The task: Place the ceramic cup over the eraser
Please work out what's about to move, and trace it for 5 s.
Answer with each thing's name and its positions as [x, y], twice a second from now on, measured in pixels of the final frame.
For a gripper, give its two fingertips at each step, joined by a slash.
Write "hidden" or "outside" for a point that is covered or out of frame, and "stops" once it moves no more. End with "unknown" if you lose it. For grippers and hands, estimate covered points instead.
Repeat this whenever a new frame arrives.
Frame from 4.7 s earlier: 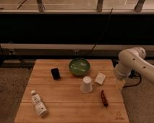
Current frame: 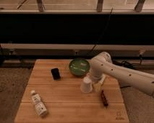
robot's right gripper: [96, 92]/[87, 79] [95, 93]/[86, 79] [92, 91]/[83, 78] [91, 91]/[81, 78] [87, 88]/[82, 82] [85, 86]/[84, 84] [88, 89]/[82, 81] [89, 90]/[81, 81] [88, 90]/[81, 81] [87, 88]/[82, 83] [87, 88]/[82, 82]

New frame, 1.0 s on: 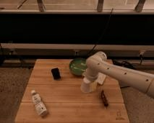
white ceramic cup: [87, 85] [87, 85] [87, 85] [87, 85] [87, 85] [87, 85] [87, 85] [87, 85] [87, 85] [86, 84] [83, 81]
robot's right gripper: [92, 91]/[83, 78] [91, 91]/[81, 78] [87, 88]/[82, 82] [85, 86]/[84, 84] [88, 89]/[82, 81] [89, 90]/[81, 81] [88, 90]/[81, 81] [87, 88]/[82, 83] stops

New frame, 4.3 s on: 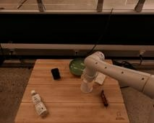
white ceramic cup: [87, 85] [84, 82] [82, 80] [80, 77] [78, 75] [75, 72] [73, 70] [71, 67] [69, 65] [66, 62] [64, 60]
robot's right gripper: [87, 88]/[82, 82] [87, 88]/[83, 82] [87, 87]/[83, 83] [84, 81]/[83, 81] [80, 78]/[80, 77] [78, 75]/[78, 74] [77, 73]/[76, 72] [74, 67]/[73, 67] [70, 64]/[69, 63] [66, 62]/[65, 61] [62, 61]/[61, 61]

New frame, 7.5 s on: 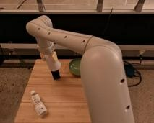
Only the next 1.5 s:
white ceramic cup: [53, 62] [53, 64] [53, 66] [54, 67]
robot's right gripper: [51, 64]/[50, 64] [50, 65]/[49, 65] [51, 67]/[50, 67] [52, 69]/[51, 69]

